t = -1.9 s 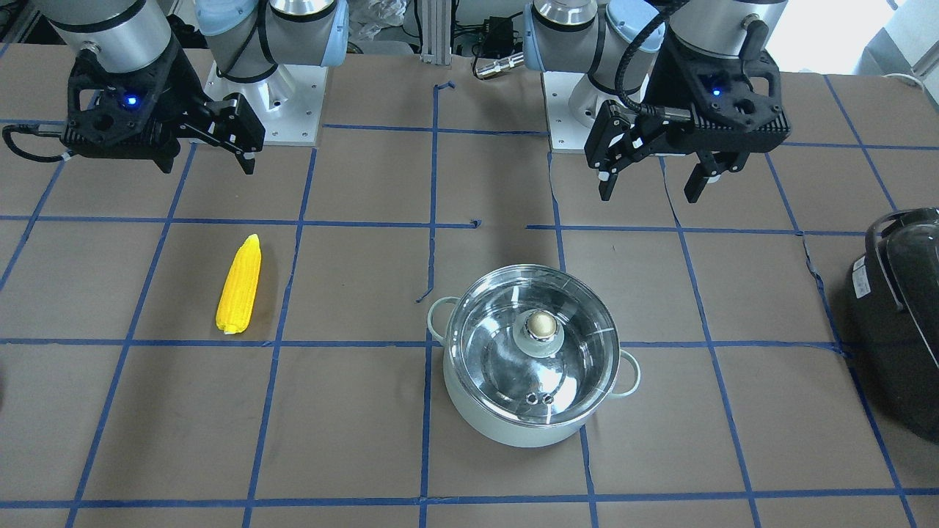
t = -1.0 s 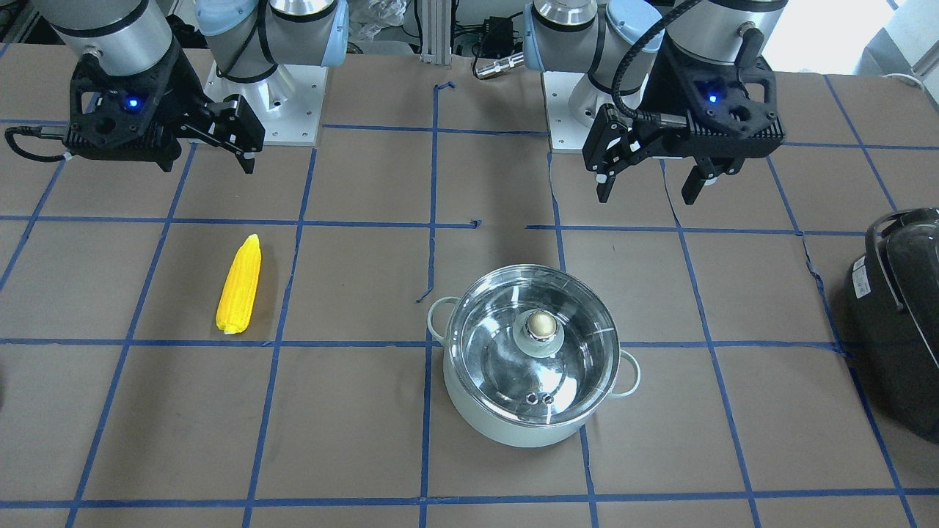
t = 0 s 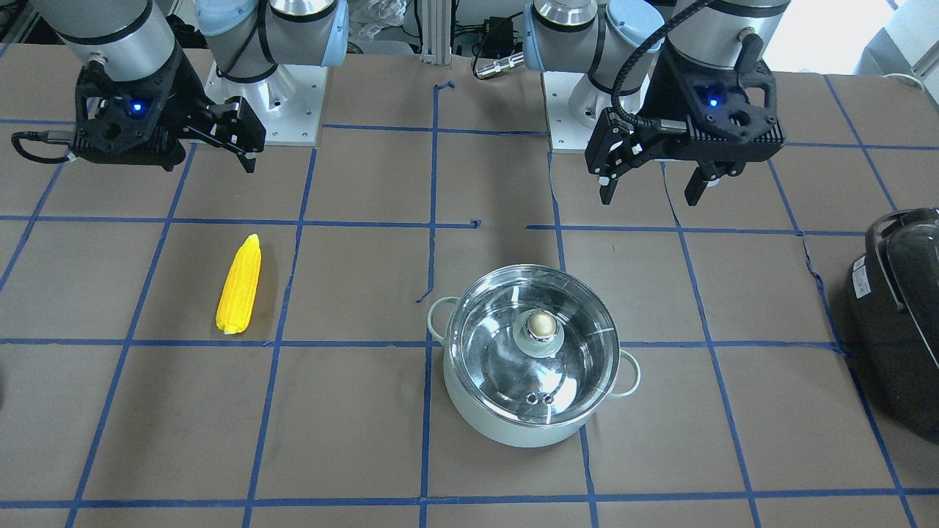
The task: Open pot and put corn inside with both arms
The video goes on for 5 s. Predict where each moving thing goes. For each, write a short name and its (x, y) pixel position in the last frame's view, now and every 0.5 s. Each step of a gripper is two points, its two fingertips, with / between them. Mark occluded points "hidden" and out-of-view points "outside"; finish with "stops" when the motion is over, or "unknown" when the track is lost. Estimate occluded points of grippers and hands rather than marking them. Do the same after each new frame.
glass pot lid: (534, 342) (534, 342) (534, 342) (533, 341) (532, 341) (531, 340) (567, 333) (618, 322) (670, 312) (728, 332) (734, 349)
robot's left gripper: (684, 202)/(606, 201) (675, 208)/(599, 209) (619, 274)/(548, 277) (581, 319)/(514, 321) (571, 335)/(509, 335) (559, 337)/(515, 337) (549, 327)/(515, 327) (563, 315)/(528, 315) (687, 301)/(651, 300) (764, 329)/(733, 328) (751, 364)/(722, 363)
robot's right gripper: (249, 168)/(175, 166) (246, 167)/(170, 164) (249, 167)/(175, 164) (244, 169)/(169, 165) (243, 174)/(169, 167) (248, 204)/(178, 196) (250, 239)/(187, 231) (260, 267)/(204, 261) (260, 285)/(207, 281) (265, 290)/(215, 287) (253, 297)/(228, 295)

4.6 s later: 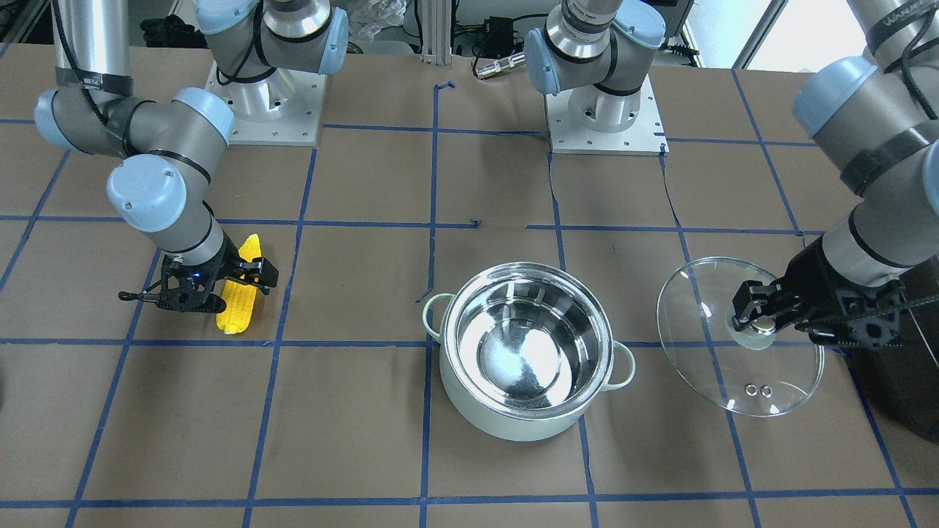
glass pot lid: (739, 336) (733, 352) (726, 369) stops
yellow corn cob: (239, 286) (244, 297) (250, 307) (340, 323) (456, 341) (519, 347) (534, 344) (526, 350) stops
robot's left gripper: (766, 339)/(735, 337) (747, 365)/(719, 365) (744, 367)/(716, 366) (747, 365)/(720, 365) (754, 362)/(719, 363) (770, 357)/(717, 358) (772, 323)/(715, 324) (749, 274)/(688, 277) (708, 218)/(642, 223) (669, 187)/(597, 191) (668, 177)/(594, 180)
robot's right gripper: (265, 291)/(216, 288) (250, 299)/(226, 297) (250, 318)/(228, 315) (375, 331)/(349, 327) (493, 345)/(468, 343) (528, 348)/(504, 349) (551, 334)/(505, 339) (553, 322)/(489, 331) (443, 306)/(369, 303) (313, 245)/(241, 240) (265, 197)/(193, 193)

